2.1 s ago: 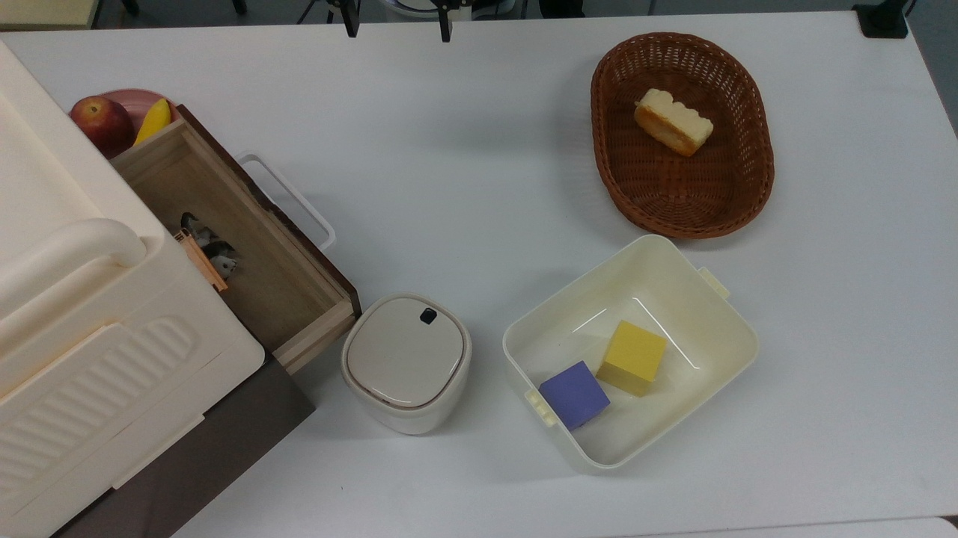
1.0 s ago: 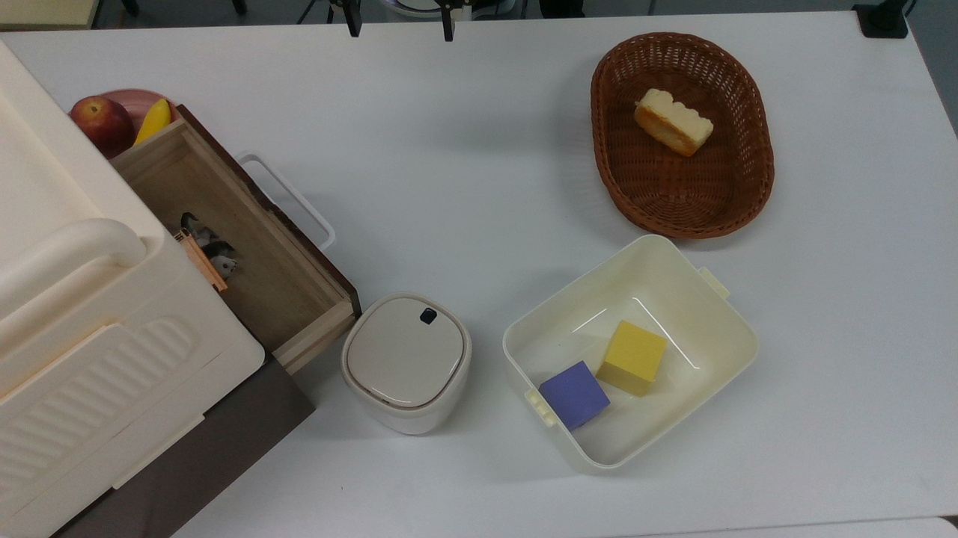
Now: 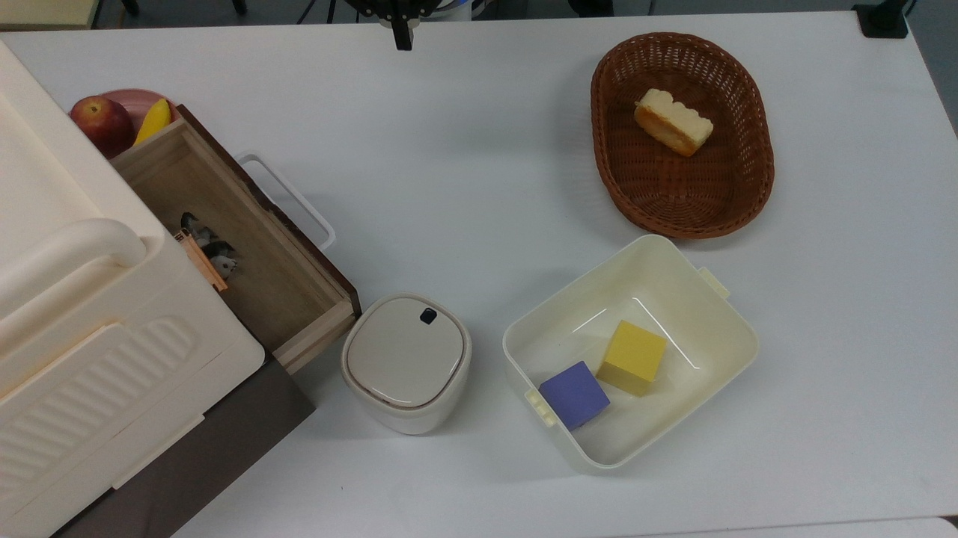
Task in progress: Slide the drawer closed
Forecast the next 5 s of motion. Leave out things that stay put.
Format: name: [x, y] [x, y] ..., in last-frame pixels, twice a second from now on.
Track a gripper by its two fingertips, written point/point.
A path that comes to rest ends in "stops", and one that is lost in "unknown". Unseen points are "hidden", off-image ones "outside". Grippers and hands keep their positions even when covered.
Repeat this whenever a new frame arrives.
gripper: [406, 46]/[407, 46] [407, 46]/[408, 46] [408, 49]/[408, 48] [416, 51]/[417, 51] [449, 80]/[450, 80] [433, 119]/[434, 119] [393, 165]/[394, 165] [376, 181]/[377, 181] [369, 188]/[370, 188] [348, 205]/[348, 205] [326, 215]/[326, 215]

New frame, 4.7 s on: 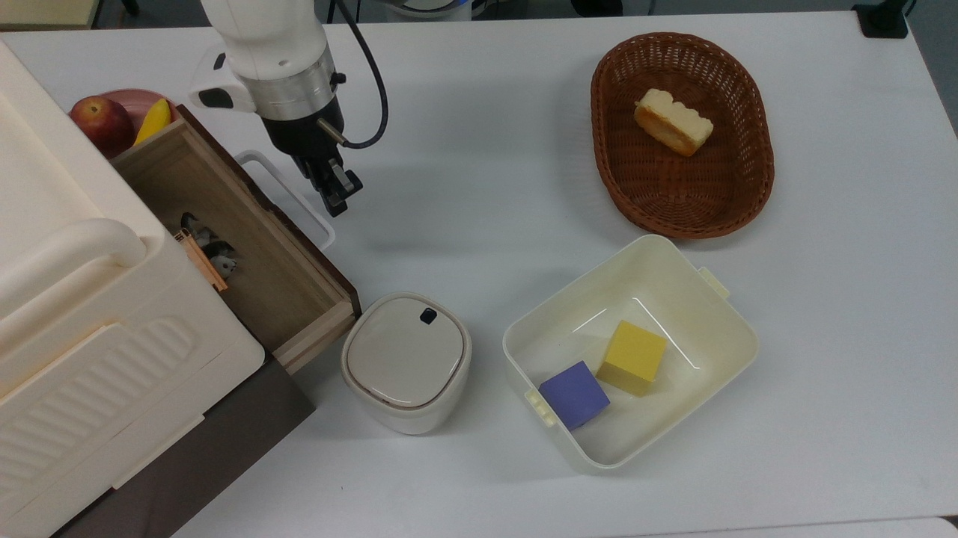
wooden drawer with white handle: [228, 245] [214, 254] [202, 262] [193, 268] [188, 273] [181, 278] [175, 282] [174, 282] [174, 282] [174, 282] [164, 290]
gripper: [339, 211]/[339, 211] [320, 218]/[320, 218] [296, 220]/[296, 220] [262, 233]/[262, 233] [258, 241]/[259, 241] [252, 241]/[253, 242] [237, 240]/[238, 240] [237, 240]/[237, 241] [264, 246]/[265, 247] [306, 253]/[307, 254] [270, 248]/[270, 249]

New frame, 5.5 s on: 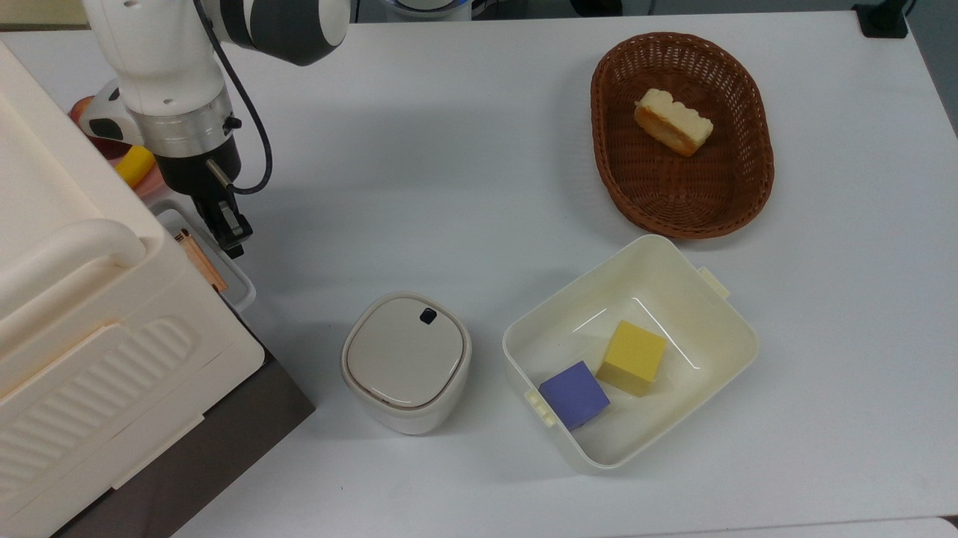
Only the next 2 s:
gripper: [235, 254]/[235, 255] [296, 270]/[297, 270] [424, 182]/[440, 184] [378, 98]/[461, 106] [375, 81]/[459, 85]

